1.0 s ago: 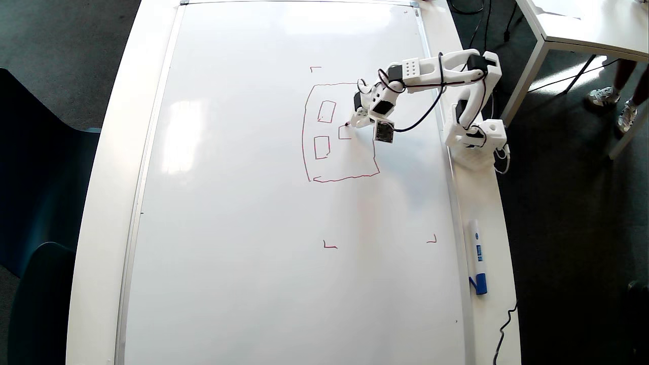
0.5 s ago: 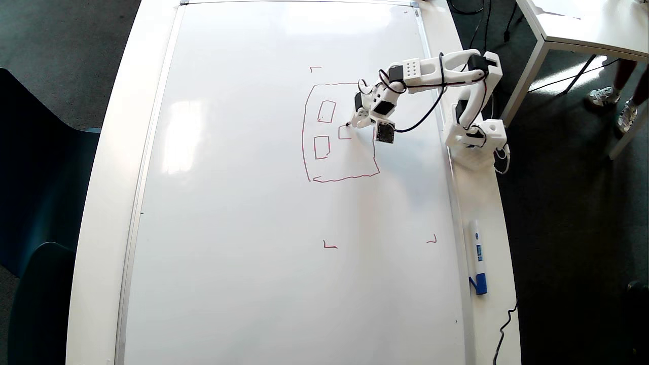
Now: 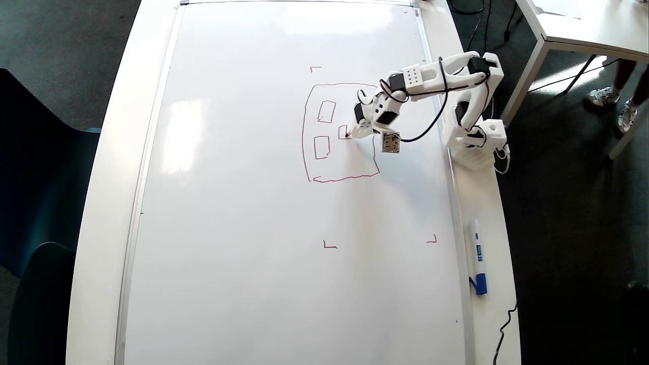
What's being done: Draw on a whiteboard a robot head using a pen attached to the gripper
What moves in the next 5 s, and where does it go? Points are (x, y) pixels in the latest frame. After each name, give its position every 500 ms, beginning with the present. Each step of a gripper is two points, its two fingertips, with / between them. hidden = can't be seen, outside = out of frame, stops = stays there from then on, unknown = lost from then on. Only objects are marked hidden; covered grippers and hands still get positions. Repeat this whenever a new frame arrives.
red whiteboard marker: (366, 125) (367, 126) (344, 105) (334, 111) (324, 116) (321, 117) (319, 118) (310, 121) (305, 125) (300, 127) (295, 120)
gripper: (355, 141)/(355, 141) (354, 141)/(354, 141) (326, 119)/(326, 119) (310, 127)/(310, 127) (307, 129)/(307, 129) (308, 130)/(308, 130) (306, 132)/(306, 132) (296, 134)/(296, 134) (288, 135)/(288, 135) (286, 143)/(286, 143) (280, 133)/(280, 133)

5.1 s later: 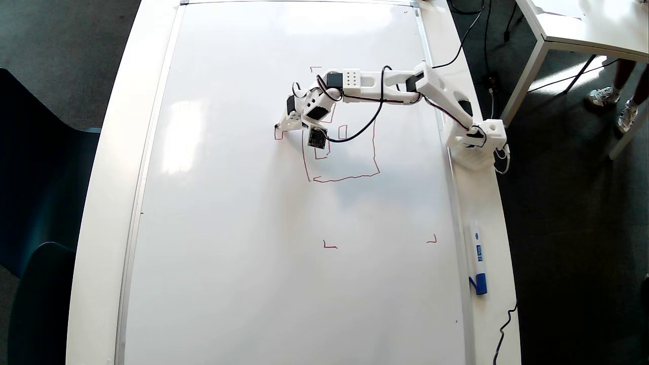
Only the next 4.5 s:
red whiteboard marker: (295, 117) (301, 112) (306, 120) (347, 92) (388, 64) (429, 35) (451, 29) (478, 33) (495, 44) (498, 45)
gripper: (280, 130)/(280, 130) (291, 127)/(291, 127) (295, 137)/(295, 137) (274, 106)/(274, 106) (309, 67)/(309, 67) (405, 37)/(405, 37) (425, 18)/(425, 18) (494, 22)/(494, 22) (526, 39)/(526, 39) (526, 41)/(526, 41)

